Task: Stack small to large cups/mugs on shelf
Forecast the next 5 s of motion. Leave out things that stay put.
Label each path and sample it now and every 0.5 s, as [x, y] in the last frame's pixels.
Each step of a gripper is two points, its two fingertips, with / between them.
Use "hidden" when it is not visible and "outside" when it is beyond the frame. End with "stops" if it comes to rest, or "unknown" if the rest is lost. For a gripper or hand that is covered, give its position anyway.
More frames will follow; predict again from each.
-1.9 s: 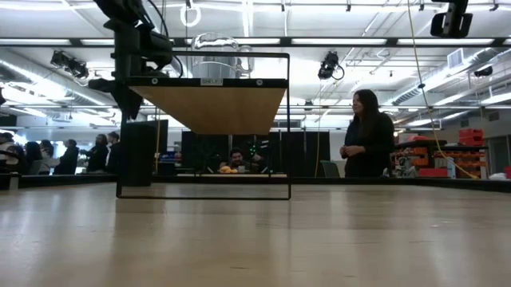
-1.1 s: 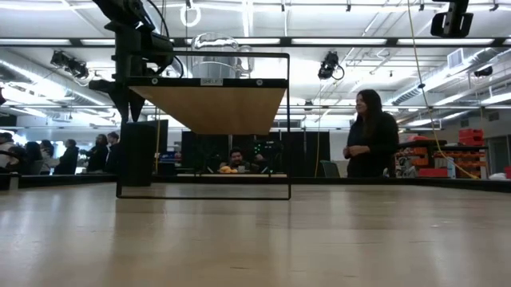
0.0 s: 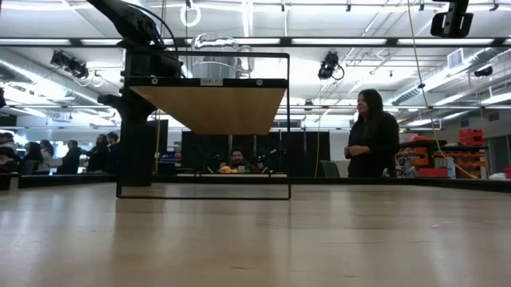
tall black cup: [138, 155] [145, 155] [162, 106] [179, 57] [205, 61] [209, 81] hidden hidden hidden hidden hidden
robot's left gripper: [131, 134]/[137, 134] [134, 134]/[135, 134] [143, 92]/[143, 92] [162, 45]/[162, 44] [190, 47]/[190, 46] [205, 63]/[205, 63] [207, 70]/[207, 70] [207, 71]/[207, 71] [208, 70]/[209, 70] [210, 76]/[210, 75] [209, 77]/[210, 77]

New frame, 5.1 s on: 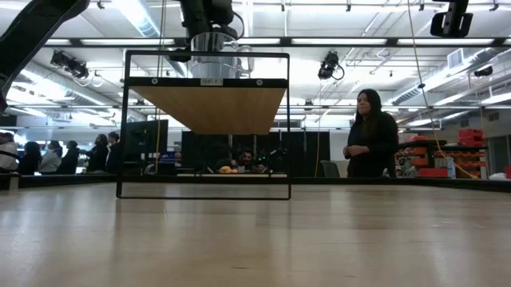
robot's left gripper: [208, 77]/[210, 77] [209, 77]/[210, 77] [207, 78]/[212, 76] [207, 78]/[216, 74] [208, 77]/[216, 73] [208, 77]/[217, 73] [207, 75]/[216, 70] [202, 36]/[210, 28] outside [101, 10]/[110, 8] outside

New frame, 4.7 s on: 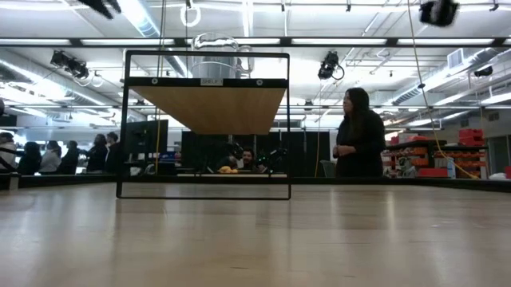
robot's left gripper: [109, 19]/[118, 14] outside outside outside outside [129, 12]/outside [133, 27]/[127, 10] [141, 61]/[137, 46] [141, 83]/[139, 71] stops
robot's right gripper: outside outside outside outside outside outside outside outside [466, 15]/[463, 18] [468, 35]/[465, 38] [468, 35]/[465, 38]

